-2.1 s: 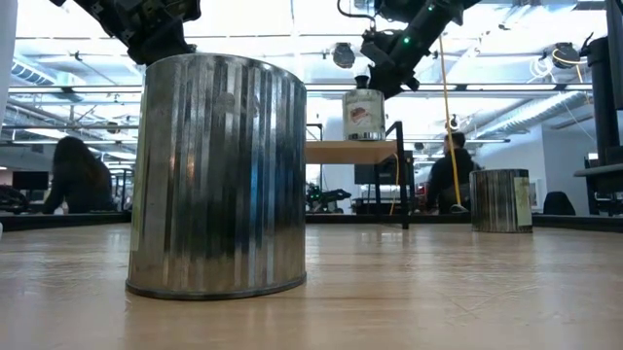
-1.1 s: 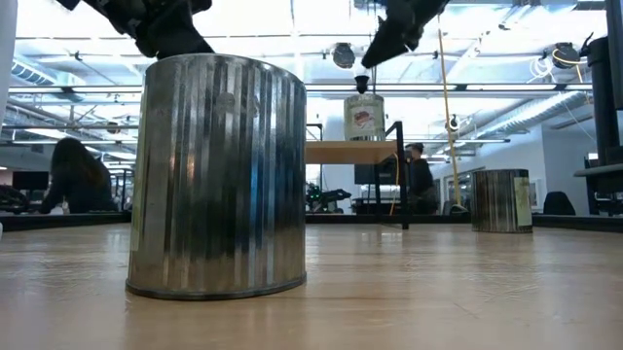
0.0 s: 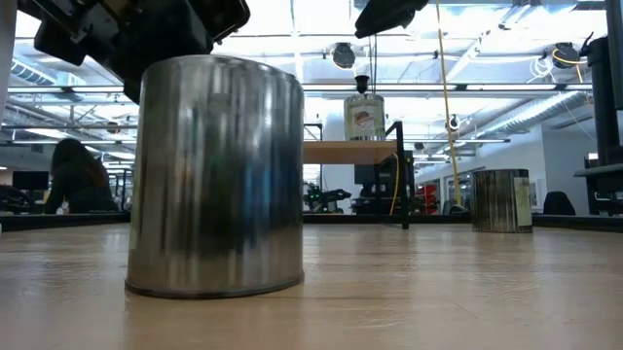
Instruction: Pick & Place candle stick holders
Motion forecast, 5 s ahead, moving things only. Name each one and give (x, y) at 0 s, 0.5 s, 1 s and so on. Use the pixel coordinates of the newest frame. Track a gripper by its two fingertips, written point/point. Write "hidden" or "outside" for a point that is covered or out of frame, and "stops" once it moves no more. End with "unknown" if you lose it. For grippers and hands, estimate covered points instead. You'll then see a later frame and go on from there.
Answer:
ribbed metal can candle holder with label: (216, 175) (237, 159) (267, 154) (292, 110) (291, 106) (284, 111) (275, 115) (270, 118) stops
robot's left gripper: (270, 132)/(256, 111) (275, 150)/(273, 148) (282, 131)/(282, 131) (289, 97)/(289, 97) (270, 80)/(270, 80) (272, 105)/(272, 105) (270, 107)/(271, 107) (270, 105)/(274, 104) (273, 77)/(276, 74) (252, 1)/outside outside
robot's right gripper: (361, 25)/(362, 33) (361, 25)/(362, 33) (361, 25)/(362, 33) (359, 30)/(360, 38) (359, 37)/(360, 44) (361, 39)/(362, 46) (361, 39)/(362, 46) (364, 42)/(364, 49) (415, 61)/(415, 69) (480, 148)/(483, 146) (501, 184)/(503, 179)

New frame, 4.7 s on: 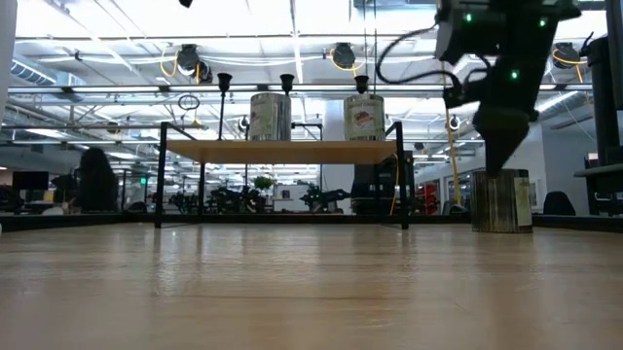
ribbed metal can candle holder with label: (501, 201) (502, 201) (464, 192) (352, 164) (309, 190) (311, 194) (314, 199) stops
robot's left gripper: outside outside outside outside (260, 5)/outside (250, 18)/(248, 11) (271, 61)/(269, 55) (316, 135)/(315, 133) (321, 147)/(321, 142) (319, 150)/(319, 144) (317, 180)/(318, 177)
robot's right gripper: (495, 176)/(498, 170) (501, 182)/(501, 180) (470, 166)/(470, 166) (370, 124)/(370, 124) (313, 163)/(313, 163) (310, 171)/(310, 172) (350, 116)/(347, 122) (419, 80)/(411, 89) (443, 115)/(434, 123) (461, 123)/(451, 130) (470, 114)/(459, 122)

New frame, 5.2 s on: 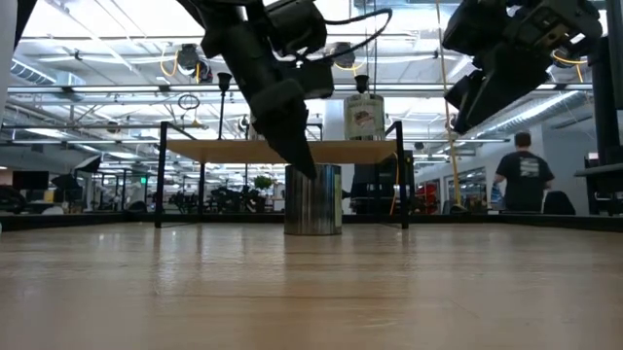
ribbed metal can candle holder with label: (313, 199) (299, 199) (269, 117) (228, 68) (210, 97) (207, 117) stops
robot's left gripper: (315, 178)/(317, 177) (311, 179)/(311, 179) (280, 121)/(280, 121) (242, 37)/(242, 37) (227, 86)/(227, 86) (225, 106)/(226, 106) (221, 106)/(226, 105) (212, 62)/(217, 58) (163, 6)/outside (160, 54)/(159, 48) (157, 71)/(154, 66)
robot's right gripper: (472, 118)/(462, 125) (477, 126)/(466, 133) (472, 122)/(461, 129) (468, 119)/(458, 126) (463, 114)/(453, 122) (460, 111)/(450, 119) (460, 111)/(450, 119) (454, 107)/(443, 114) (431, 54)/(422, 60) (448, 39)/(441, 45) (467, 71)/(462, 76)

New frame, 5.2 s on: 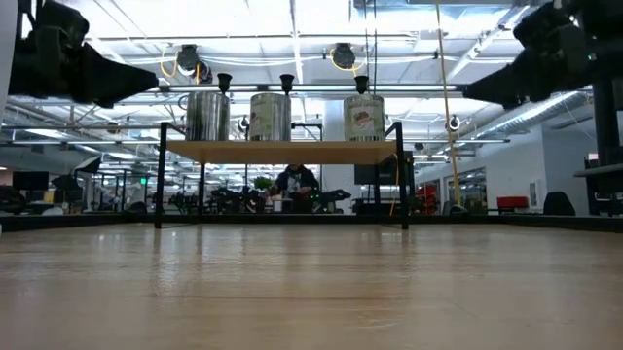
robot's left gripper: (158, 79)/(154, 75) (148, 72)/(137, 67) (148, 82)/(137, 76) stops
robot's right gripper: (477, 80)/(473, 85) (495, 88)/(488, 93) (496, 80)/(490, 86) (484, 104)/(480, 109) (484, 109)/(480, 115) stops

